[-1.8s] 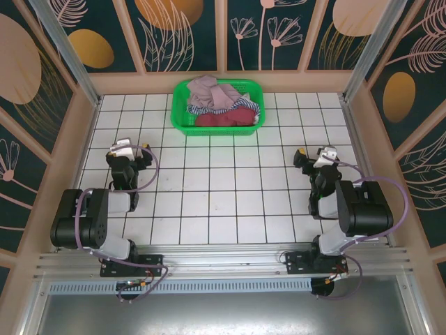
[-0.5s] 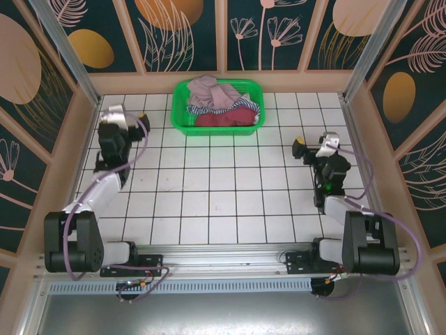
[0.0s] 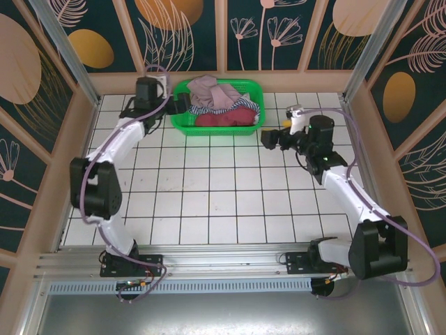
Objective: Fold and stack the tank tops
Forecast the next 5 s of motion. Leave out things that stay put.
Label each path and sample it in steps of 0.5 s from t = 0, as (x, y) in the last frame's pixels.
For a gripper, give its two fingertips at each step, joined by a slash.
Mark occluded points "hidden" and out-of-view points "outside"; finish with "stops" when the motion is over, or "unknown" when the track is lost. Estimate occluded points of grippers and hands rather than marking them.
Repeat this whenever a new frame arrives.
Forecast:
pink tank top: (213, 94) (213, 94) (214, 94) (212, 75) (209, 62) (200, 139) (197, 187) (197, 190) (198, 190) (201, 190) (201, 187)
robot's left gripper: (165, 101)/(186, 99) (201, 97)/(219, 96) (216, 98)/(222, 97) (218, 74)/(218, 74) (195, 8)/(196, 9) (187, 87)/(188, 87) (184, 157)/(185, 157) (181, 159)/(186, 158) (180, 158)/(187, 157) (178, 163)/(186, 163) (183, 163)/(186, 163)
robot's right gripper: (262, 131)/(282, 124) (249, 138)/(268, 132) (251, 141)/(271, 135) (252, 143)/(271, 139) (253, 139)/(273, 135) (257, 151)/(276, 144) (235, 195)/(251, 192) (221, 189)/(232, 187) (228, 192)/(229, 191) (233, 192)/(234, 192) (236, 191)/(236, 191)

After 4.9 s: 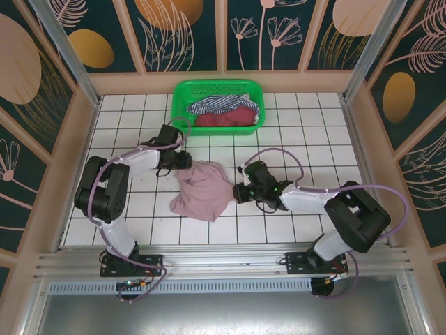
pink tank top: (203, 191) (194, 173) (185, 156) (200, 162) (212, 174) stops
robot's left gripper: (180, 163)/(188, 162) (179, 140)/(179, 140) (136, 110)/(137, 111) (152, 95)/(152, 95) (162, 125)/(170, 125) (165, 170)/(177, 169) (190, 212)/(201, 211) (193, 218)/(201, 218) (195, 215)/(204, 214) (194, 217)/(201, 217) (197, 215)/(201, 215)
robot's right gripper: (235, 191)/(236, 191) (245, 174)/(245, 173) (249, 133)/(249, 133) (261, 89)/(262, 89) (248, 132)/(253, 128) (252, 174)/(268, 170) (249, 210)/(267, 210) (248, 206)/(265, 207) (250, 210)/(267, 211) stops

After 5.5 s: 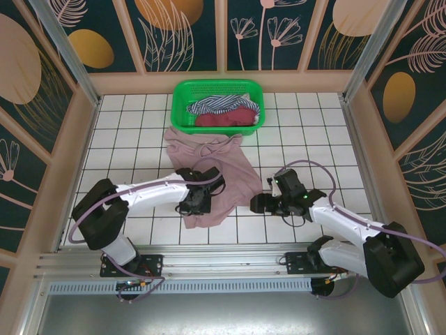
pink tank top: (212, 176) (213, 172) (199, 178) (196, 180) (196, 179) (197, 178) (197, 179) (197, 179) (197, 163) (186, 141) (173, 119)
robot's left gripper: (197, 211)/(197, 211) (172, 184)/(172, 184) (144, 189)/(144, 189) (146, 189)/(147, 189) (147, 188)/(148, 188) (150, 176)/(151, 176) (151, 184)/(151, 184) (152, 185)/(153, 185) (148, 156)/(149, 155) (111, 60)/(112, 60) (56, 67)/(57, 67)
robot's right gripper: (252, 207)/(268, 209) (250, 202)/(263, 204) (247, 203)/(259, 205) (225, 209)/(239, 207) (228, 209)/(229, 209) (237, 199)/(240, 198) (227, 225)/(234, 222) (230, 224)/(233, 223) (244, 189)/(244, 189) (288, 76)/(289, 76) (268, 58)/(268, 58)

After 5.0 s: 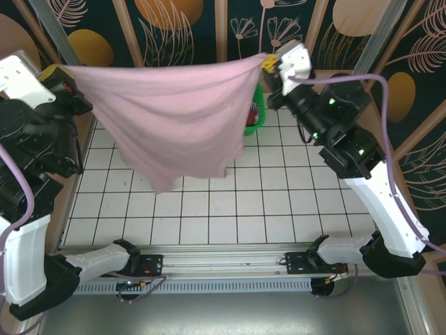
pink tank top: (173, 119) (159, 122) (179, 117) (200, 111) (205, 155) (153, 143) (128, 144) (179, 173) (225, 184) (229, 185) (232, 187)
robot's left gripper: (56, 67)/(56, 67) (16, 69)/(17, 68) (129, 62)/(129, 62) (118, 66)/(119, 66) (135, 134)/(136, 134) (71, 85)/(72, 85) (9, 21)/(10, 21) (199, 89)/(200, 89) (259, 117)/(260, 117) (275, 135)/(276, 135) (267, 126)/(282, 133)
robot's right gripper: (266, 59)/(266, 59) (261, 65)/(261, 65) (268, 76)/(269, 76) (285, 85)/(285, 85) (284, 143)/(284, 143) (242, 124)/(243, 124) (197, 148)/(197, 148) (243, 186)/(243, 186) (281, 207)/(282, 207) (296, 212)/(297, 212) (304, 208)/(314, 217)

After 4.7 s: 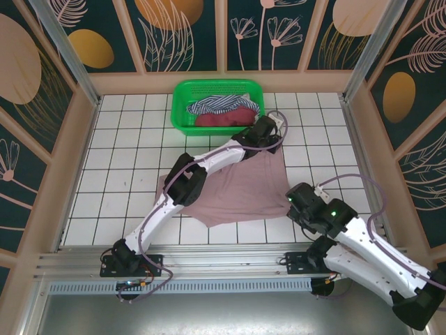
pink tank top: (231, 186) (232, 187) (232, 187) (232, 187) (232, 187) (230, 186) (228, 185) (223, 182) (218, 180) (214, 179) (215, 179)
robot's left gripper: (273, 136)/(279, 139) (255, 118)/(272, 125) (171, 168)/(190, 169) (171, 187)/(186, 188) (177, 188)/(179, 188) (171, 159)/(172, 159) (168, 151)/(169, 151) (162, 148)/(162, 148) (163, 144)/(163, 144) (160, 139)/(161, 139) (160, 140)/(161, 140)
robot's right gripper: (296, 213)/(298, 214) (303, 197)/(313, 206) (261, 175)/(273, 177) (262, 159)/(275, 160) (269, 144)/(281, 146) (269, 133)/(281, 135) (270, 136)/(279, 136) (290, 139)/(297, 139) (270, 138)/(281, 138) (254, 167)/(266, 166) (252, 175)/(263, 174)

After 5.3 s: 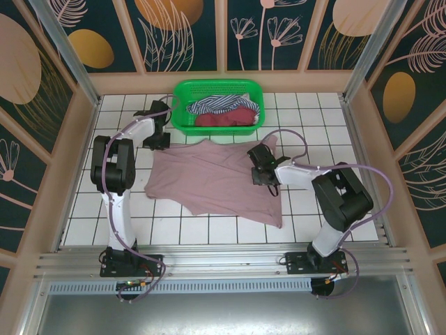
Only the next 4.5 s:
pink tank top: (217, 179) (216, 178) (216, 177) (215, 177) (214, 177) (213, 177) (212, 178) (211, 186) (209, 191) (206, 188)
robot's left gripper: (157, 147)/(158, 147) (156, 147)/(156, 147) (153, 146)/(154, 146) (153, 149)/(154, 149) (151, 150)/(152, 150) (146, 154)/(147, 154) (146, 151)/(146, 151) (145, 155)/(145, 155) (141, 163)/(142, 163) (144, 151)/(149, 150)
robot's right gripper: (259, 177)/(269, 176) (275, 178)/(282, 179) (294, 179)/(302, 180) (254, 159)/(261, 160) (262, 152)/(269, 154) (275, 152)/(282, 155) (251, 186)/(259, 187) (258, 210)/(266, 212) (269, 214)/(279, 218) (274, 168)/(285, 171)

